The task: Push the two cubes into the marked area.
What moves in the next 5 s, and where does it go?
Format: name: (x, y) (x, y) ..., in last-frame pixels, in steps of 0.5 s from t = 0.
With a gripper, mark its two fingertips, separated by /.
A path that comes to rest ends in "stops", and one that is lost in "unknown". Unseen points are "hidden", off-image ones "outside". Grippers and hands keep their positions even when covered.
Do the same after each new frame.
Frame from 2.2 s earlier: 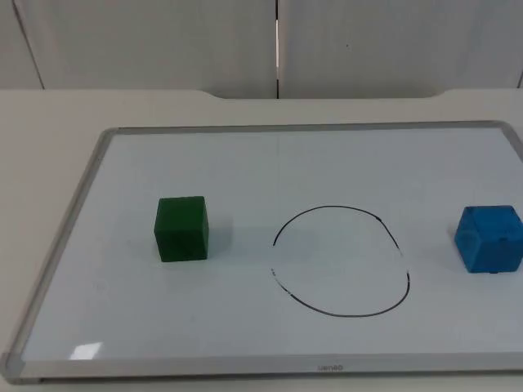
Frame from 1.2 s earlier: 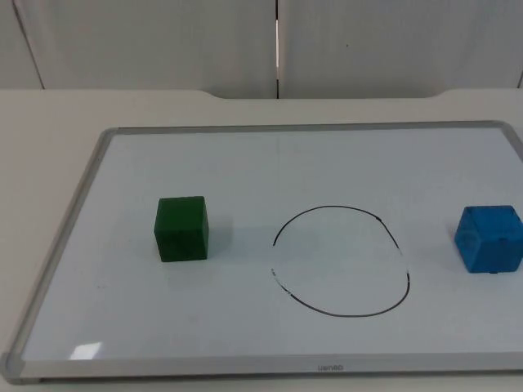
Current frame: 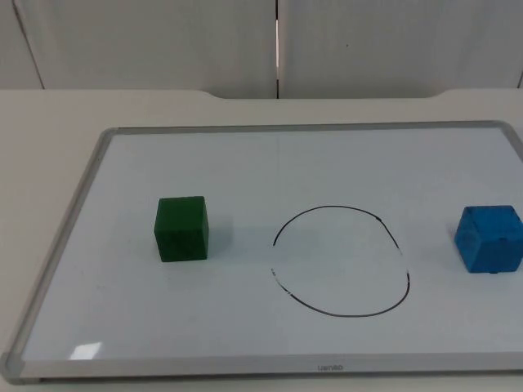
robot's left gripper: outside outside outside outside outside outside (48, 150)/(48, 150) (70, 169)/(70, 169) (91, 183)/(91, 183) (117, 180)/(117, 180) (120, 210)/(120, 210)

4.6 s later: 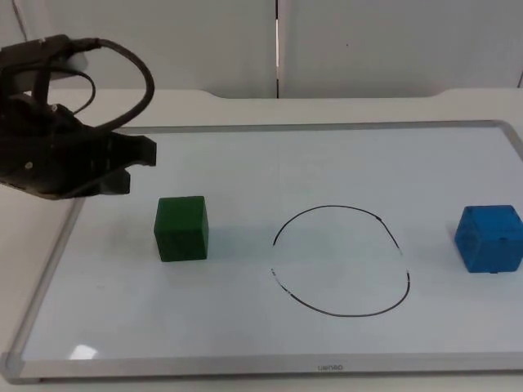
green cube: (181, 229) (181, 229) (186, 229) (196, 231) (211, 233) (224, 235) (237, 237) (250, 240) (269, 243) (279, 245) (291, 247)
robot's left gripper: (122, 184)/(122, 184) (124, 213)/(124, 213) (142, 229)/(142, 229) (171, 234)/(171, 234) (184, 241)/(184, 241) (205, 239)/(205, 239) (210, 238)/(210, 238) (220, 243)/(220, 243) (238, 239)/(238, 239) (248, 253)/(248, 253) (274, 252)/(274, 252)

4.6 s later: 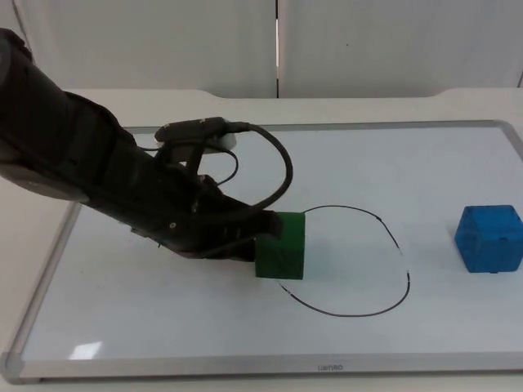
green cube: (280, 245) (294, 248) (307, 250) (315, 252) stops
robot's left gripper: (251, 253)/(251, 253) (275, 252)/(275, 252) (283, 257)/(283, 257) (256, 181)/(256, 181) outside outside outside stops

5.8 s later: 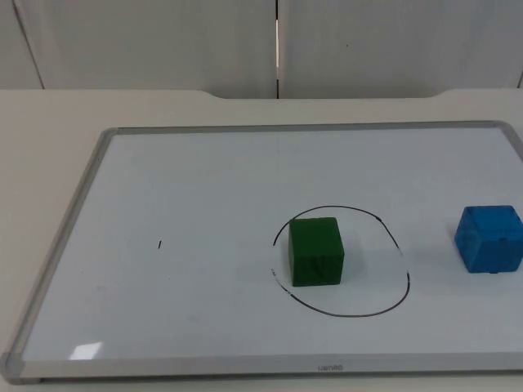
blue cube: (490, 238) (490, 238) (490, 238) (490, 238) (490, 238) (490, 238) (490, 238) (486, 240) (480, 241) (474, 241) (458, 238)
robot's right gripper: outside outside outside outside outside outside outside outside outside outside (505, 259)/(505, 259)

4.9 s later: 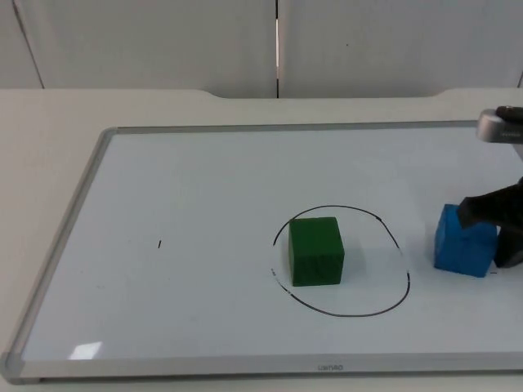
blue cube: (466, 240) (445, 235) (440, 231) (429, 228) (417, 227) (405, 226) (402, 226) (391, 230) (380, 233) (375, 235) (371, 236)
robot's right gripper: (519, 260)/(520, 260) (496, 256)/(497, 256) (485, 260)/(485, 260) (476, 237)/(476, 237) (447, 224)/(447, 224) (442, 209)/(442, 209) (440, 200)/(440, 200) (432, 211)/(432, 211) (410, 217)/(410, 217) (407, 221)/(407, 221) (476, 111)/(477, 111)

